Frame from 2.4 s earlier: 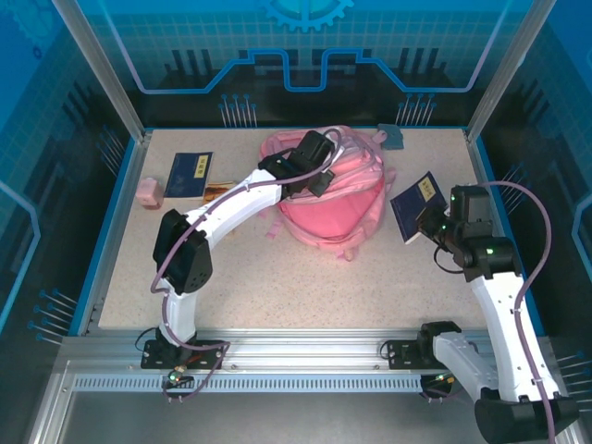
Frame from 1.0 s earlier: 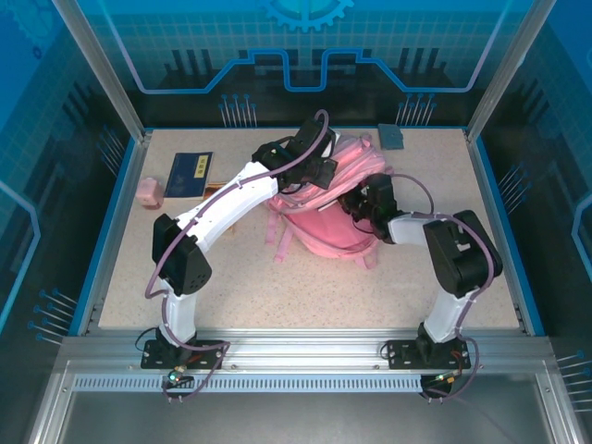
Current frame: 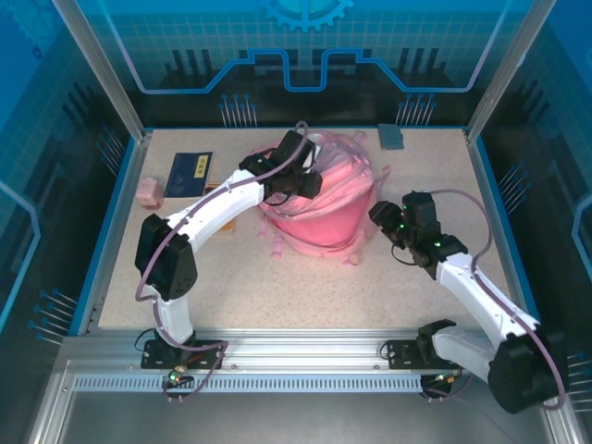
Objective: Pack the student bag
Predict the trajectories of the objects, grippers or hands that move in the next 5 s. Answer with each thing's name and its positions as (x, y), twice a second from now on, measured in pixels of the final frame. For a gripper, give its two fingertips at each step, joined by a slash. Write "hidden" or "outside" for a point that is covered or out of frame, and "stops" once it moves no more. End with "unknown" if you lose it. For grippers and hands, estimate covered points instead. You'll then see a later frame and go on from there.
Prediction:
orange paperback book: (218, 206) (218, 206) (220, 210) (231, 229) (240, 245) (240, 246) (240, 246) (244, 242) (250, 235) (248, 235) (257, 212)
robot's left gripper: (307, 183)/(315, 185) (241, 201)/(268, 196) (219, 217)/(246, 204) (228, 228)/(253, 214) (240, 257)/(266, 242) (210, 255)/(232, 235) (214, 261)/(231, 243) (225, 261)/(241, 244) (240, 244)/(250, 229) (241, 243)/(247, 236) (229, 230)/(233, 227)
robot's right gripper: (375, 210)/(386, 223) (365, 196)/(392, 210) (323, 202)/(351, 209) (313, 206)/(340, 212) (289, 216)/(315, 218) (252, 241)/(269, 236) (255, 249)/(265, 246) (259, 249)/(268, 247) (266, 244)/(275, 243) (266, 246)/(276, 245) (276, 216)/(300, 215)

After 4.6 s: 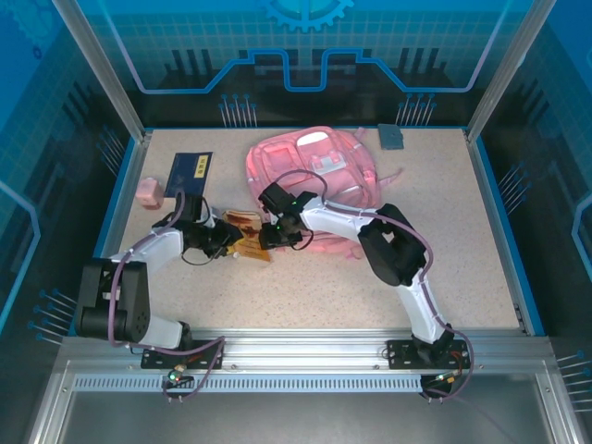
orange paperback book: (247, 235) (259, 207) (271, 179) (300, 174) (333, 174) (362, 177) (380, 187) (391, 193) (394, 201) (375, 215) (343, 203)
robot's left gripper: (240, 244)/(243, 240) (231, 223)/(234, 219) (266, 188)/(267, 185) (272, 179)/(273, 176) (266, 195)/(277, 179) (288, 207)/(314, 210) (321, 210)/(337, 222) (320, 209)/(329, 218) (318, 185)/(320, 187) (316, 164)/(317, 164) (317, 165)/(318, 166)
robot's right gripper: (266, 246)/(278, 244) (286, 206)/(310, 208) (291, 188)/(304, 202) (289, 181)/(291, 192) (306, 188)/(307, 191) (377, 190)/(382, 193) (396, 200)/(401, 204) (396, 204)/(401, 207) (401, 214)/(406, 217) (386, 225)/(391, 229) (345, 208)/(348, 212)

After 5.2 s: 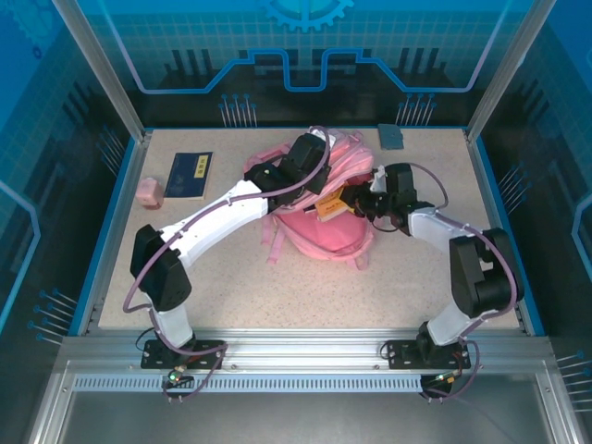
orange paperback book: (329, 195) (319, 188) (319, 189) hidden hidden hidden hidden hidden hidden hidden hidden
navy book with yellow label: (189, 175) (189, 175) (189, 175) (189, 175) (189, 175) (189, 175) (189, 175) (192, 178) (203, 198) (218, 229) (224, 241)
robot's left gripper: (313, 164)/(315, 164) (315, 165)/(316, 166) (313, 166)/(315, 167) (314, 178)/(315, 179) (281, 195)/(306, 198) (208, 194)/(235, 180) (197, 186)/(220, 169) (197, 193)/(218, 177) (214, 216)/(233, 198) (234, 258)/(254, 238) (205, 243)/(226, 221)
robot's right gripper: (337, 197)/(340, 200) (322, 187)/(325, 191) (324, 185)/(337, 197) (356, 205)/(379, 219) (363, 194)/(391, 206) (311, 208)/(339, 212) (300, 212)/(328, 214) (299, 211)/(326, 214) (298, 209)/(326, 212) (290, 218)/(317, 220) (255, 235)/(275, 232)

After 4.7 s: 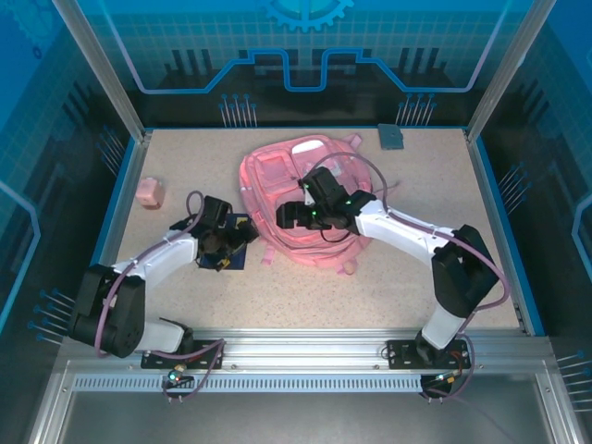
navy book with yellow label: (224, 241) (224, 241) (224, 241) (228, 241) (237, 239) (243, 236) (239, 232) (230, 220) (239, 182) (260, 159) (268, 157)
robot's left gripper: (230, 259)/(252, 239) (195, 243)/(217, 222) (197, 254)/(218, 235) (203, 255)/(223, 238) (215, 251)/(228, 237) (227, 235)/(235, 222) (229, 243)/(236, 230) (221, 232)/(222, 229) (227, 190)/(228, 188) (252, 170)/(252, 168) (258, 169)/(259, 166)
robot's right gripper: (281, 220)/(306, 220) (241, 242)/(259, 238) (237, 246)/(253, 242) (239, 248)/(254, 244) (249, 245)/(260, 242) (252, 243)/(262, 241) (251, 243)/(262, 241) (244, 240)/(262, 237) (269, 200)/(288, 210) (276, 178)/(283, 195) (273, 175)/(275, 184)

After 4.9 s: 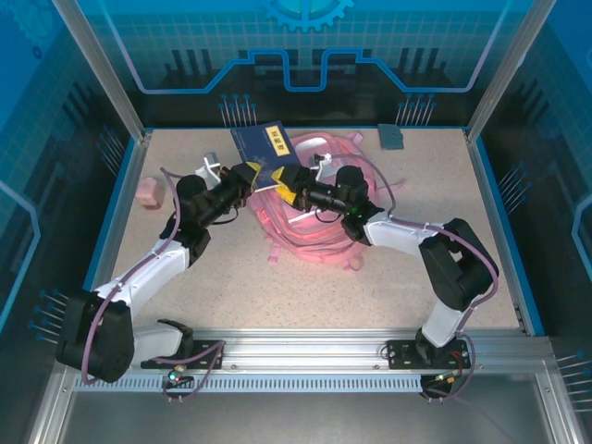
navy book with yellow label: (266, 155) (274, 166) (339, 166) (391, 175) (397, 182) (403, 196) (377, 199) (343, 199) hidden hidden hidden
robot's left gripper: (259, 168)/(259, 166) (256, 189)/(262, 172) (266, 205)/(291, 198) (316, 215)/(338, 227) (316, 217)/(326, 226) (316, 187)/(318, 188) (317, 170)/(319, 171) (316, 166)/(317, 166) (314, 166)/(316, 166) (314, 165)/(315, 165) (317, 169)/(321, 170)
robot's right gripper: (274, 176)/(276, 187) (282, 180)/(283, 183) (343, 183)/(346, 184) (389, 194)/(392, 196) (394, 200)/(397, 202) (403, 214)/(406, 215) (370, 219)/(372, 221) (340, 206)/(341, 208) (324, 193)/(326, 196) (321, 184)/(329, 196) (360, 201)/(374, 216)

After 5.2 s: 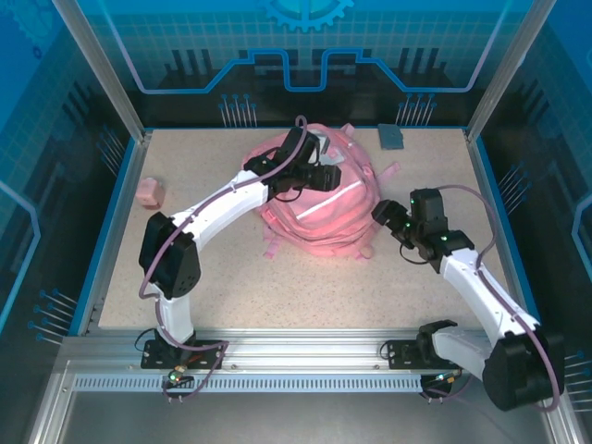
robot's left gripper: (317, 175)/(335, 177) (261, 212)/(286, 208) (233, 243)/(257, 232) (238, 239)/(259, 228) (243, 236)/(264, 227) (260, 229)/(274, 227) (273, 224)/(281, 224) (276, 222)/(284, 223) (277, 225)/(278, 225) (287, 244)/(287, 244) (276, 236)/(286, 238)
robot's right gripper: (378, 211)/(395, 226) (334, 203)/(359, 207) (289, 218)/(308, 208) (294, 219)/(306, 210) (299, 221)/(307, 214) (303, 199)/(305, 197) (303, 199)/(305, 197) (303, 199)/(304, 198) (302, 197)/(304, 196) (293, 198)/(295, 197) (291, 200)/(293, 200)

